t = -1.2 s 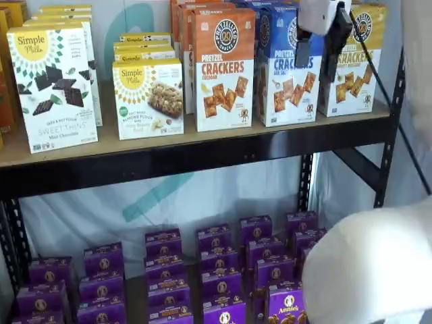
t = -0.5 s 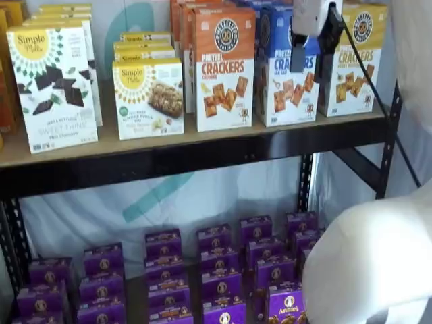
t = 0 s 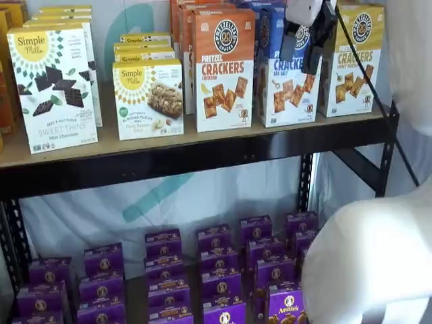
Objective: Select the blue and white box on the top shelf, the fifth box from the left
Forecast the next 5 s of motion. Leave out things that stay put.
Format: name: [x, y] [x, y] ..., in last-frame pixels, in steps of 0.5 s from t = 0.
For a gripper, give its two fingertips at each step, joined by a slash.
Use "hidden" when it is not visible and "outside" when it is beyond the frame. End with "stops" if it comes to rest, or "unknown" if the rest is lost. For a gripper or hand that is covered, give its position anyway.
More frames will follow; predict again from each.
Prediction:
robot gripper: [286, 59]/[309, 73] [277, 38]/[294, 58] [266, 22]/[283, 42] [265, 9]/[278, 28] [265, 1]/[276, 19] [272, 4]/[281, 22] [277, 9]/[286, 26] [278, 11]/[287, 28] [278, 10]/[286, 26] [280, 10]/[288, 26] [284, 15]/[292, 31]

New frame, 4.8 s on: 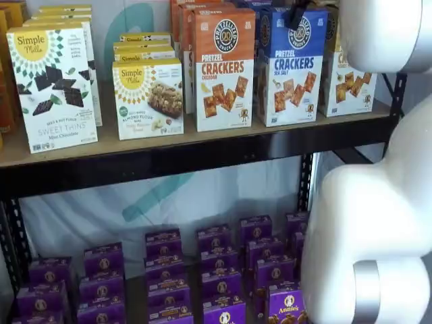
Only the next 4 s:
blue and white pretzel crackers box: [291, 66] [292, 67] [292, 67] [293, 67] [293, 67] [293, 66] [297, 69] [307, 78] [314, 85]
robot gripper: [283, 13]/[292, 28] [285, 18]/[293, 34] [286, 22]/[295, 38] [287, 26]/[294, 40] [287, 29]/[293, 42] [287, 29]/[293, 41] [291, 31]/[297, 43] [300, 37]/[308, 51] [307, 43]/[316, 57]

